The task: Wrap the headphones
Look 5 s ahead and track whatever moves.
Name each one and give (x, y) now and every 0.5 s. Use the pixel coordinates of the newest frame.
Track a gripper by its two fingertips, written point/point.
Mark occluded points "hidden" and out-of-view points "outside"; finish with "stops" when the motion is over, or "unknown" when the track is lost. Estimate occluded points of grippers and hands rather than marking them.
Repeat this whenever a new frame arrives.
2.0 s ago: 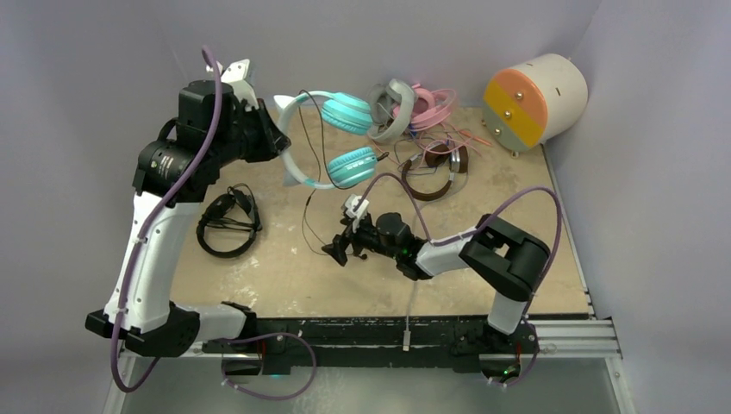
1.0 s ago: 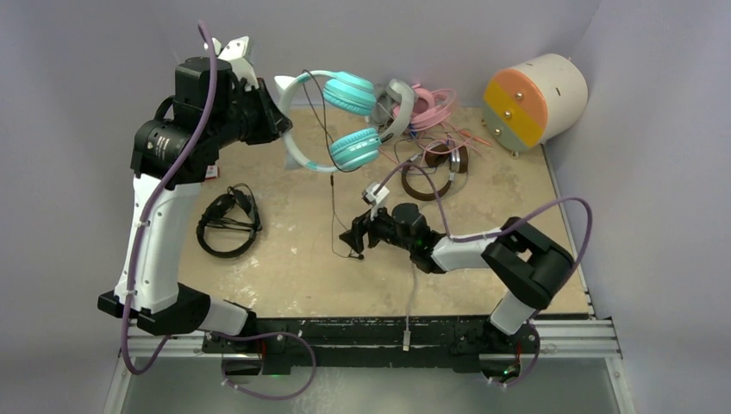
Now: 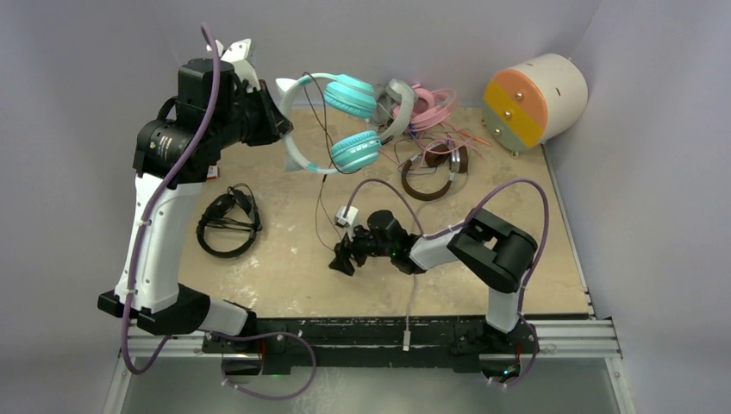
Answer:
teal cat-ear headphones: (330, 123) (330, 127) (319, 123) (308, 118) (298, 118) (294, 141) (305, 177) (325, 210) (343, 231) (351, 230) (360, 222)
robot's left gripper: (288, 125)/(291, 124) (287, 128)/(290, 128) (273, 119)/(275, 118) (270, 132)/(272, 131) (264, 129)/(266, 127) (259, 147)/(261, 146) (267, 179)/(269, 179) (294, 204)/(297, 204) (314, 215)/(316, 216) (321, 217)/(323, 218) (330, 208)/(331, 209)
robot's right gripper: (329, 264)/(339, 245) (332, 265)/(332, 265) (338, 294)/(338, 294) (381, 278)/(381, 278) (406, 283)/(406, 283) (392, 276)/(392, 276) (351, 217)/(351, 217) (330, 144)/(330, 144) (365, 136)/(365, 136) (389, 179)/(390, 179) (386, 204)/(387, 202)

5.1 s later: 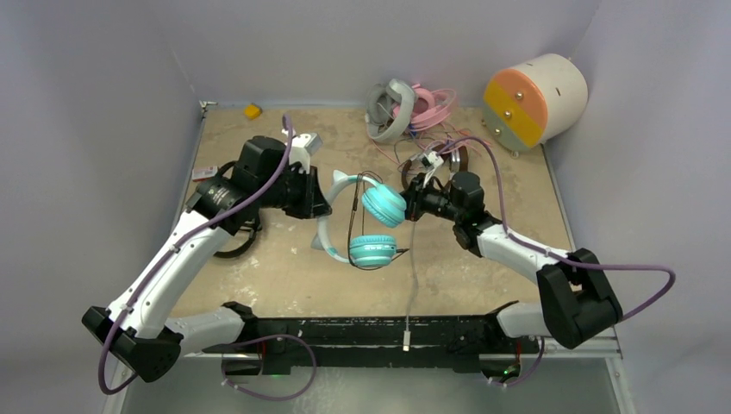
teal cat-ear headphones: (361, 221) (364, 212) (371, 199) (352, 219) (337, 224) (335, 225) (335, 225) (321, 223) (289, 218) (264, 214) (264, 214)
black headphones: (228, 222) (228, 222) (228, 222) (228, 222) (228, 222) (228, 222) (228, 222) (228, 222) (218, 223) (198, 225) (198, 225)
robot's left gripper: (329, 209)/(331, 210) (330, 203)/(332, 203) (337, 206)/(339, 205) (320, 230)/(322, 229) (301, 241)/(304, 239) (287, 231)/(302, 223) (350, 229)/(351, 229) (376, 239)/(377, 239) (309, 212)/(310, 212) (324, 206)/(332, 204) (319, 201)/(344, 202)
robot's right gripper: (383, 202)/(385, 201) (379, 202)/(379, 202) (371, 233)/(371, 233) (365, 245)/(365, 245) (358, 253)/(362, 253) (363, 244)/(371, 244) (389, 231)/(398, 230) (399, 232)/(409, 231) (400, 232)/(410, 231) (392, 228)/(414, 224) (387, 180)/(419, 178)

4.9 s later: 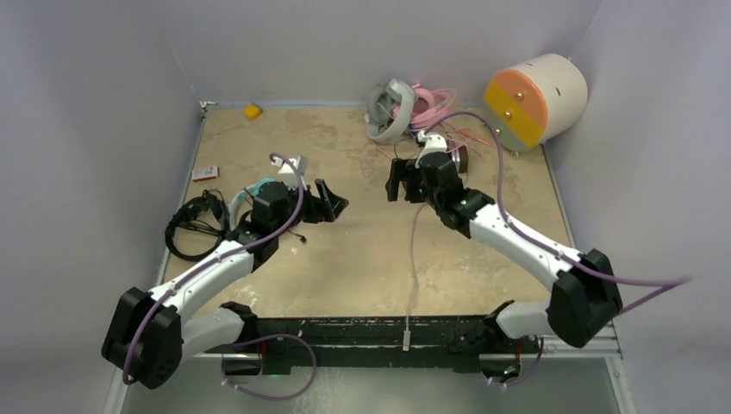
brown and silver headphones: (434, 170) (434, 170) (434, 172) (403, 194) (380, 209) (374, 209) (373, 208) (376, 207) (374, 211) (361, 225) (344, 214)
pink headphones: (425, 109) (425, 109) (425, 109) (425, 109) (425, 109) (425, 109) (425, 109) (425, 109) (425, 110) (428, 119) (429, 124)
robot's left gripper: (324, 200)/(346, 201) (314, 204)/(342, 205) (304, 202)/(331, 200) (300, 210)/(329, 206) (306, 214)/(333, 211) (303, 215)/(329, 211) (316, 221)/(341, 214) (339, 216)/(358, 212) (337, 216)/(338, 216) (314, 221)/(316, 221) (293, 208)/(295, 208)
robot's right gripper: (386, 186)/(418, 183) (390, 176)/(418, 167) (400, 191)/(420, 184) (354, 222)/(365, 215) (366, 214)/(383, 207) (323, 254)/(333, 245) (352, 215)/(371, 205) (378, 207)/(400, 200) (403, 183)/(428, 182) (390, 179)/(412, 179) (376, 183)/(395, 188)

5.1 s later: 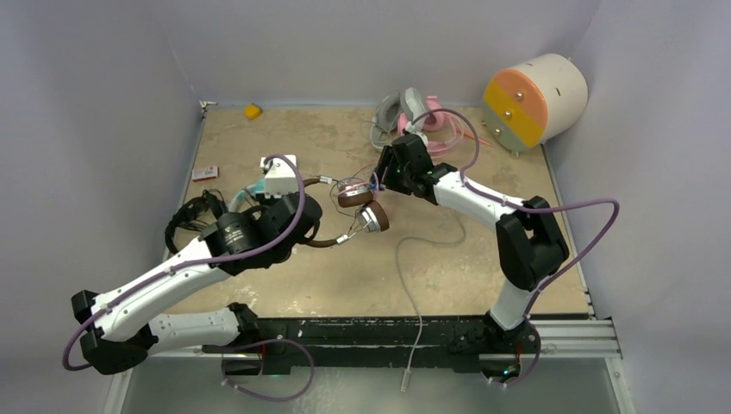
brown and silver headphones: (339, 212) (314, 191) (306, 191) (317, 197) (328, 202) (337, 197) (328, 191) (313, 174) (316, 173) (334, 194) (329, 215)
robot's left gripper: (289, 205)/(291, 205) (257, 185)/(259, 185) (248, 182)/(250, 182) (231, 176)/(233, 176) (272, 190)/(274, 190) (293, 189)/(295, 189) (280, 184)/(282, 184) (251, 163)/(253, 163) (260, 158)/(263, 158) (287, 174)/(289, 175) (296, 175)/(298, 177)
robot's right gripper: (373, 179)/(391, 184) (378, 176)/(397, 181) (387, 180)/(409, 180) (419, 185)/(448, 192) (396, 183)/(421, 181) (398, 189)/(422, 192) (397, 185)/(422, 178) (400, 211)/(417, 204) (382, 213)/(395, 202) (396, 199)/(413, 187) (392, 211)/(404, 194)

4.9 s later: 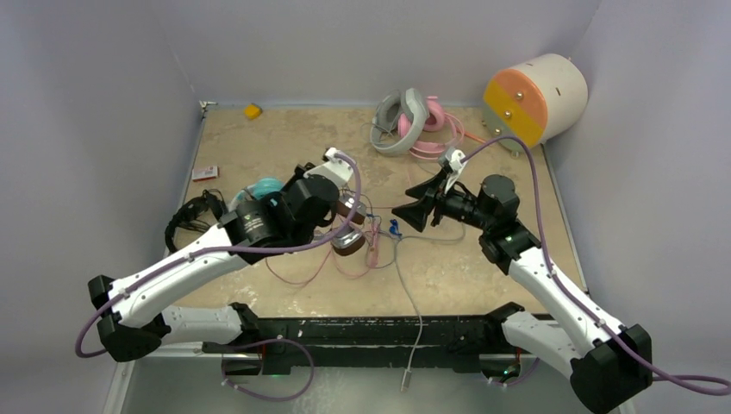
brown and silver headphones: (329, 217) (332, 197) (340, 186) (339, 182) (334, 196) (342, 187) (286, 138) (245, 102) (269, 113) (260, 111) (271, 116)
robot's left gripper: (295, 178)/(296, 179) (292, 159)/(294, 160) (292, 161)/(294, 162) (293, 163)/(295, 163) (291, 173)/(293, 174) (295, 171)/(298, 171) (247, 123)/(249, 122) (187, 116)/(189, 115) (208, 120)/(211, 119) (189, 119)/(192, 118) (186, 120)/(189, 119)
robot's right gripper: (393, 208)/(405, 191) (390, 216)/(399, 200) (368, 248)/(377, 227) (340, 250)/(350, 229) (354, 228)/(354, 228) (388, 215)/(388, 215) (397, 224)/(397, 224) (420, 219)/(421, 219) (365, 246)/(387, 230) (337, 266)/(348, 253) (332, 273)/(343, 261)

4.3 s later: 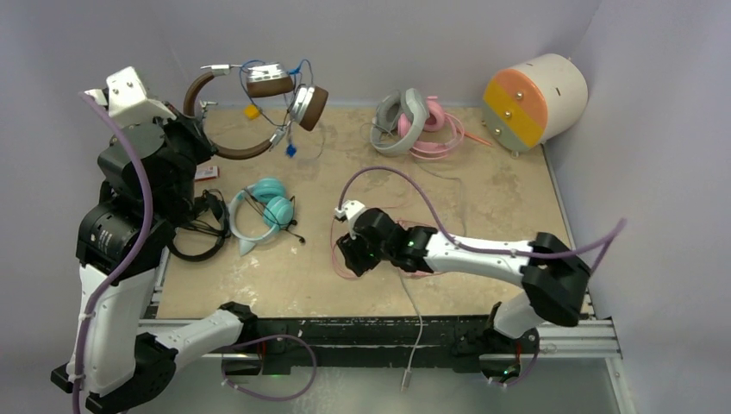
brown and silver headphones: (256, 110) (267, 115) (279, 120) (290, 125) (333, 157) (343, 194) (350, 222) (352, 232) (355, 238) (356, 240) (356, 227)
robot's left gripper: (194, 118)/(196, 117) (187, 120)/(189, 119) (187, 121)/(189, 120) (231, 125)/(233, 124) (286, 152)/(288, 152) (304, 177)/(306, 177) (314, 187)/(316, 188) (324, 194)/(326, 195) stops
robot's right gripper: (347, 264)/(360, 252) (326, 272)/(338, 259) (363, 258)/(366, 256) (447, 224)/(465, 231) (412, 218)/(432, 211) (410, 218)/(423, 206) (401, 206)/(413, 192) (396, 213)/(405, 198) (391, 228)/(392, 217) (381, 233)/(381, 233) (373, 239)/(373, 239)

